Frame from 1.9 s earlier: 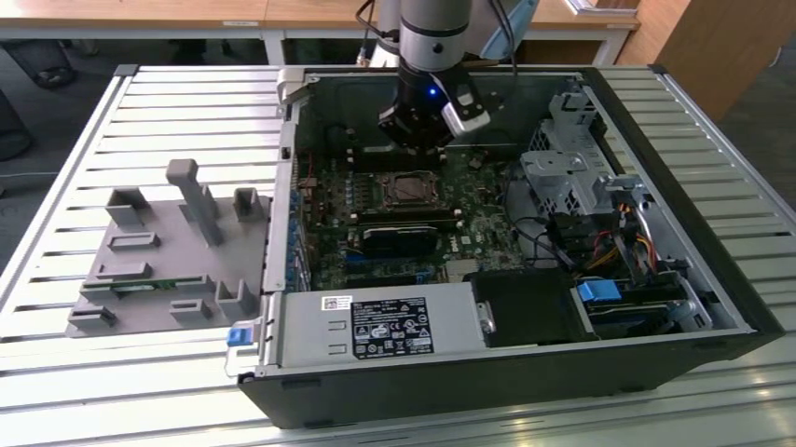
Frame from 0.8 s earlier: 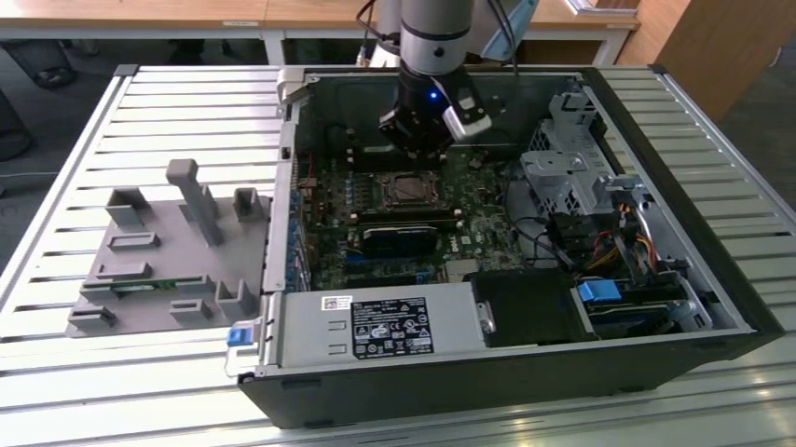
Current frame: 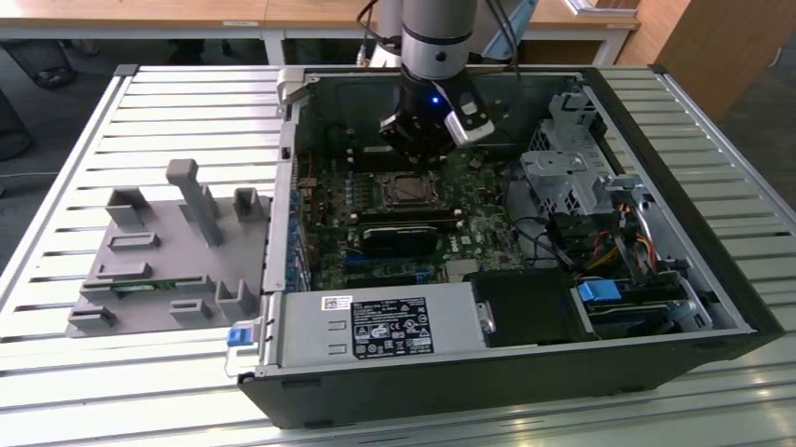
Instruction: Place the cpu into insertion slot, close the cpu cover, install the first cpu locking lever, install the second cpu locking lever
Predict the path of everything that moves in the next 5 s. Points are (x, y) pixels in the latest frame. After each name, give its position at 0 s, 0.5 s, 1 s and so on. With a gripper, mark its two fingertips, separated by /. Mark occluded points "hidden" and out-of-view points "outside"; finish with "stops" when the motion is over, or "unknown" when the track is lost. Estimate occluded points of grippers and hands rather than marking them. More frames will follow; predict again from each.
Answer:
gripper: (426, 190)/(425, 190) (425, 185)/(425, 185) (426, 180)/(425, 180) (427, 184)/(427, 184) (428, 189)/(427, 189) (428, 195)/(428, 195) (429, 202)/(429, 202) (431, 207)/(430, 207) stops

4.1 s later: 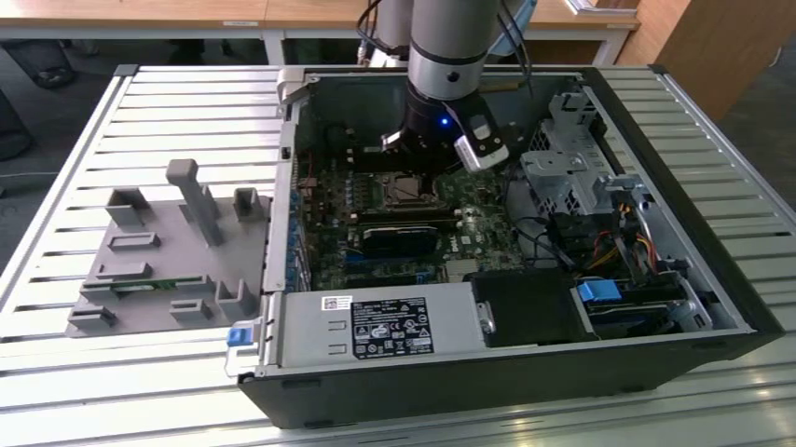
metal cpu locking lever: (439, 192) (438, 192) (436, 191) (433, 191) (430, 191) (427, 191) (425, 192) (423, 192) (421, 194) stops
gripper: (431, 209)/(431, 209) (432, 211)/(431, 211) (432, 212)/(431, 212) (426, 213)/(426, 214) (419, 215)/(419, 215) (418, 216)/(417, 216) (418, 217)/(417, 217) (415, 219)/(415, 219) stops

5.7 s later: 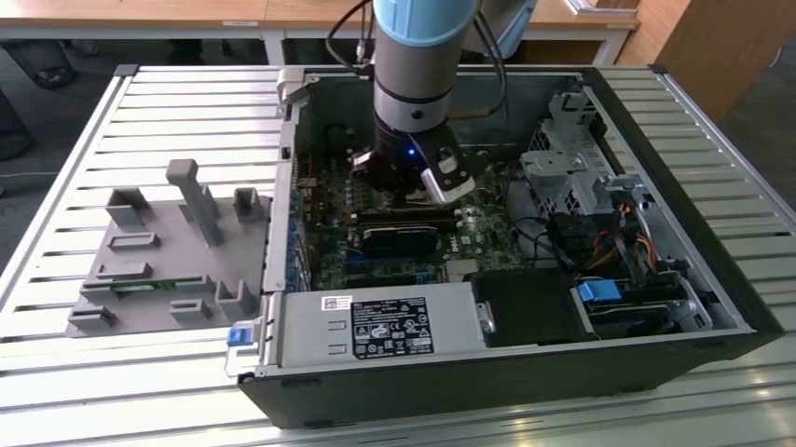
gripper: (406, 224)/(406, 224) (404, 224)/(403, 224) (403, 226)/(403, 226) (402, 227)/(402, 227) (399, 228)/(399, 228) (397, 229)/(397, 229) (393, 229)/(393, 229) stops

